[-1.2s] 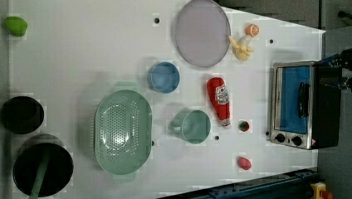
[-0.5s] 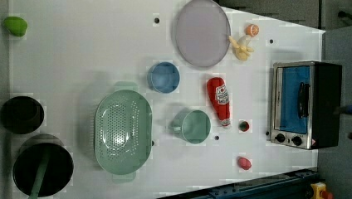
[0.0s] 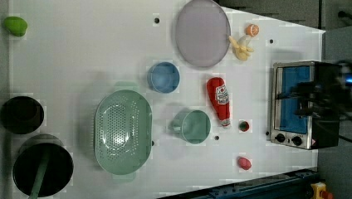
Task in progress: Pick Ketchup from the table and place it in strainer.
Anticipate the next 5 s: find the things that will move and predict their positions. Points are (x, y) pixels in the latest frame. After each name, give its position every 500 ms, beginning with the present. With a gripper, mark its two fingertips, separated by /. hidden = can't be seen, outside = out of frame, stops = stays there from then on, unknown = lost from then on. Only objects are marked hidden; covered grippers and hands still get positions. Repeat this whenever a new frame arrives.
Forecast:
red ketchup bottle: (219, 99) (219, 99) (219, 99) (220, 100) (221, 100) (230, 101) (267, 99) (276, 97) (221, 114) (175, 125) (146, 127)
black robot gripper: (276, 97)/(294, 113) (246, 99)/(251, 101) (230, 100)/(237, 101) (211, 102)/(225, 103) (210, 104)/(226, 104) (220, 104)/(237, 104) (253, 101)/(274, 102) (258, 100)/(284, 102) (204, 118)/(228, 121) (163, 127)/(182, 130) (140, 127)/(154, 129)

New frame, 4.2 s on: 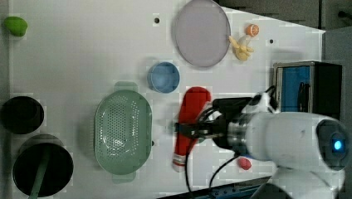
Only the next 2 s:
red ketchup bottle: (190, 124) (161, 126) (133, 128) (121, 129) (121, 129)
black robot gripper: (175, 128)/(197, 131) (152, 127)/(169, 130) (129, 127)/(141, 129) (145, 115)/(153, 118) (224, 87)/(240, 101)

